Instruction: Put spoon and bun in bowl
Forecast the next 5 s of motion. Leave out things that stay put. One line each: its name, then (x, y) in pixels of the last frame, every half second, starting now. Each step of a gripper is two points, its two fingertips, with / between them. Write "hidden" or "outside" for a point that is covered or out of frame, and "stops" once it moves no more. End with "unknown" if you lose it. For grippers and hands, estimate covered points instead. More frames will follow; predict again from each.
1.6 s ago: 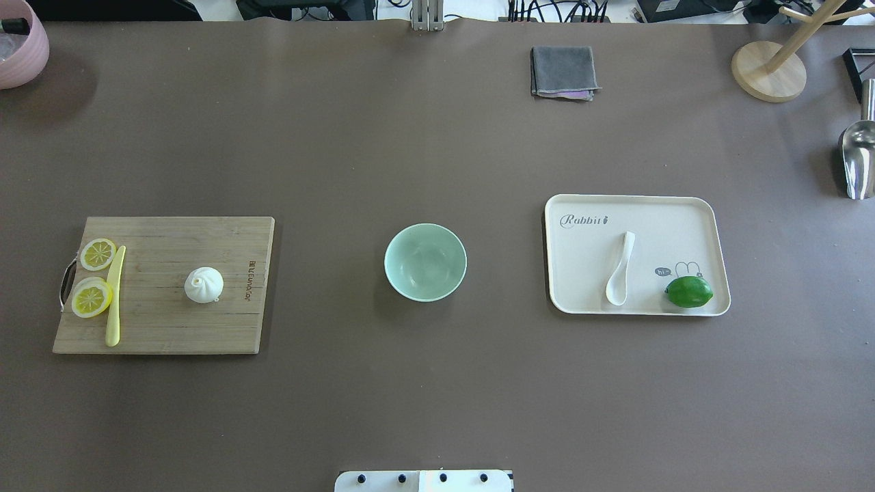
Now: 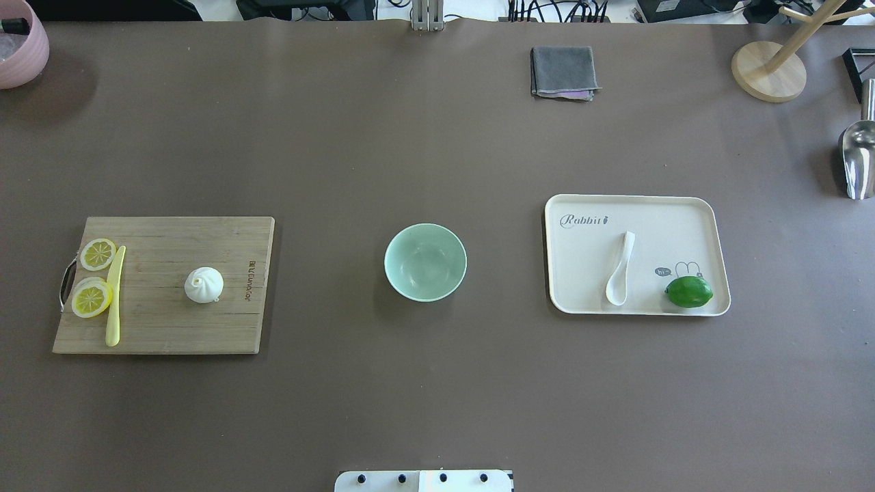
white ceramic spoon: (621, 271) (621, 271) (621, 271) (621, 271) (621, 271) (621, 272) (609, 270) (569, 253) (502, 237) (455, 239) (430, 240)
robot's left gripper: outside outside outside outside/(4, 153) outside/(17, 152) outside/(17, 152) outside/(46, 152) (107, 181)/(157, 177) (186, 239)/(231, 234) (204, 277)/(238, 276) (205, 272)/(208, 272)
robot's right gripper: outside (864, 170)/outside (745, 185)/(792, 186) (648, 232)/(692, 235) (600, 256)/(640, 262) (606, 261)/(630, 265) (611, 260)/(619, 262) (562, 232)/(571, 235) (499, 216)/(509, 219) (451, 216)/(460, 220) (433, 219)/(442, 223)

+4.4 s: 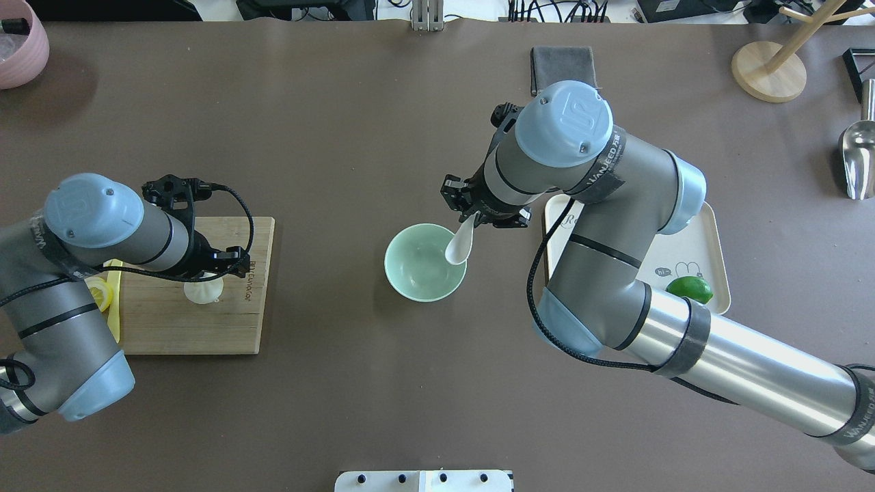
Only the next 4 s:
white ceramic spoon: (462, 239) (434, 239) (428, 243) (426, 248) stops
white steamed bun: (204, 284) (203, 287) (204, 281) (236, 264) (322, 257) (409, 249) (437, 280) stops
robot's left gripper: (204, 273)/(244, 270) (201, 272)/(221, 271) (203, 268)/(204, 268) (236, 240)/(237, 240) (312, 210)/(313, 210) (403, 216)/(404, 216) (380, 203)/(423, 193) (188, 139)/(240, 139) outside/(18, 125)
robot's right gripper: (462, 217)/(472, 221) (434, 217)/(443, 221) (432, 221)/(441, 225) (429, 226)/(438, 230) (443, 217)/(482, 233) (555, 196)/(608, 211) (587, 190)/(639, 204) (665, 173)/(719, 180) (797, 163)/(851, 160)

